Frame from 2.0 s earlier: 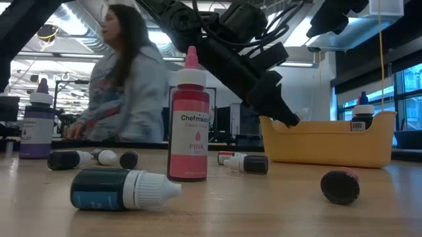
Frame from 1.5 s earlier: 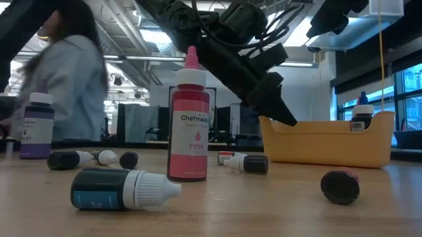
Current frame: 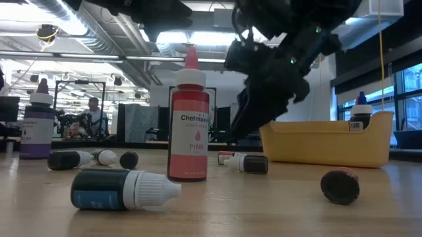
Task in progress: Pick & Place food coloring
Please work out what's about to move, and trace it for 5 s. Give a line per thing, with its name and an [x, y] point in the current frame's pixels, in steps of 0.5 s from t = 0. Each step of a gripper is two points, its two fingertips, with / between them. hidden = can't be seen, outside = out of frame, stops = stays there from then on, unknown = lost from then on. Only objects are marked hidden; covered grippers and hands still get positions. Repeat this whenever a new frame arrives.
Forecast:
yellow plastic bin: [326, 140] [311, 135] [313, 135] [316, 139] stops
large blue food coloring bottle: [360, 127] [343, 123] [345, 122] [348, 126] stops
small red-label dropper bottle: [233, 158] [233, 158] [235, 158] [239, 148] [269, 91] [286, 105] [283, 125] [284, 126] hidden hidden hidden
robot's left gripper: [192, 23]/[192, 14] [192, 25]/[192, 17] [192, 25]/[192, 17] [192, 25]/[192, 17] [191, 27]/[190, 20] [189, 32]/[189, 23] [186, 42]/[185, 28] [167, 62]/[162, 45] [136, 87]/[133, 73] [75, 93]/[78, 88] [47, 105]/[50, 102]
robot's right gripper: [231, 140]/[228, 139] [232, 162]/[230, 159] [236, 165]/[234, 162] [239, 159]/[237, 157] [261, 82]/[258, 83] [280, 111]/[279, 111] [279, 126]/[280, 125] [280, 128]/[281, 128] [283, 142]/[284, 141] stops

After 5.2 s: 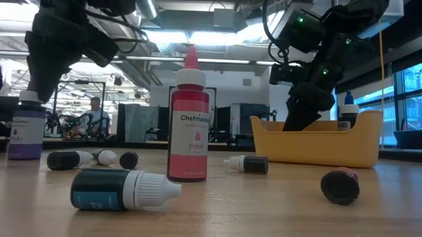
large violet food coloring bottle: [28, 121] [29, 120] [39, 116] [154, 76] [217, 93] [222, 125] [214, 125] [214, 125] [214, 125] [214, 125] [219, 104]
robot's left gripper: [42, 103]/[44, 101] [28, 100]/[29, 99] [42, 95]/[41, 94] [143, 64]/[143, 58] [200, 74]/[198, 68] [210, 103]/[207, 99] [211, 101]/[208, 96] [197, 52]/[193, 43] [194, 20]/[188, 6] [187, 13]/[181, 0] [187, 14]/[181, 1]
robot's right gripper: [281, 141]/[281, 139] [281, 141]/[281, 140] [273, 126]/[273, 125] [283, 80]/[281, 81] [292, 46]/[289, 52] [297, 52]/[294, 57] [298, 53]/[294, 58] [286, 48]/[282, 54] [229, 44]/[226, 49] [210, 96]/[207, 100] [212, 101]/[210, 103]

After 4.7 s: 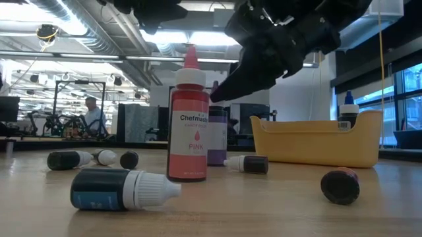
large violet food coloring bottle: [214, 125] [222, 90] [313, 68] [340, 100] [342, 118] [345, 125] stops
small dark dropper bottle: [247, 165] [247, 165] [247, 165] [247, 165] [247, 165] [247, 165] [247, 165] [247, 165] [247, 165] [246, 165] [238, 164]
robot's left gripper: [187, 13]/[181, 1] [186, 15]/[180, 2] [186, 16]/[180, 4] [185, 17]/[179, 5] [185, 17]/[179, 5] [185, 17]/[179, 5] [185, 17]/[179, 5] [186, 21]/[181, 10] [185, 23]/[180, 12] [181, 30]/[177, 20] [181, 31]/[176, 20]
robot's right gripper: [210, 100]/[207, 102] [221, 65]/[219, 69] [305, 45]/[302, 50] [330, 83]/[329, 85] [331, 109]/[329, 110] [336, 112]/[333, 113] [317, 58]/[312, 64] [280, 45]/[272, 55] [261, 117]/[253, 118] [257, 165]/[251, 161] [250, 170]/[246, 166]

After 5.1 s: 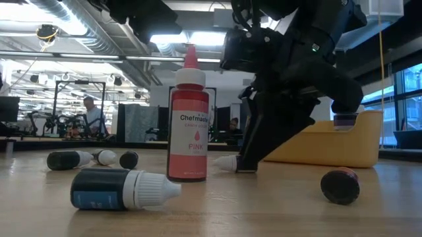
small dark dropper bottle: [236, 164] [245, 160] [261, 135] [273, 109] hidden hidden hidden hidden hidden hidden hidden
robot's right gripper: [250, 170]/[246, 167] [254, 174]/[249, 170] [271, 130]/[267, 129] [282, 121]/[281, 119] [289, 140]/[288, 138] [287, 139]/[285, 137] [280, 126]/[278, 123] [207, 14]/[200, 26] [190, 56]/[181, 65] [193, 53]/[183, 64] [196, 39]/[179, 57]

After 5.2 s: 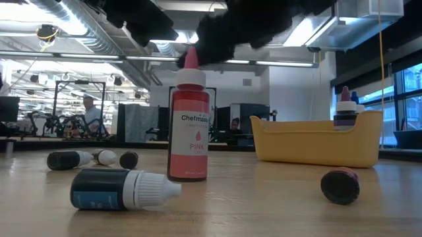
large pink food coloring bottle: [189, 117] [189, 117] [213, 80] [273, 70] [309, 93] [320, 122] [322, 126] [321, 127] stops
robot's right gripper: [197, 50]/[179, 65] [195, 77]/[182, 86] [206, 66]/[198, 72] [280, 27]/[276, 32] [310, 82]/[309, 83] [318, 106]/[317, 108] [321, 111]/[320, 112] [315, 108]/[314, 109] [316, 116]/[315, 117] [317, 117]/[316, 117] [316, 111]/[314, 111]

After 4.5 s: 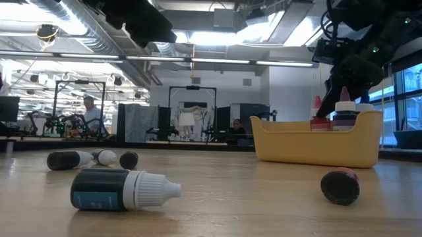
small black dropper bottle: [129, 159] [129, 159] [129, 159] [129, 159] [129, 159] [129, 159] [129, 159] [129, 159] [143, 153] [200, 118] [284, 59]
robot's left gripper: [176, 39]/[171, 30] [176, 39]/[171, 30] [176, 40]/[171, 30] [179, 34]/[174, 23] [179, 32]/[169, 12] [165, 87]/[145, 82] [148, 138]/[125, 140] [141, 152]/[120, 154] [141, 165]/[128, 168] [206, 124]/[201, 126] [288, 60]/[290, 59]
robot's right gripper: [317, 117]/[316, 117] [316, 111]/[314, 111] [311, 98]/[309, 99] [288, 26]/[281, 42] [290, 39]/[281, 51] [282, 32]/[275, 45] [279, 39]/[273, 51] [278, 49]/[271, 60] [278, 50]/[271, 59] [293, 16]/[285, 30] [306, 7]/[300, 20]

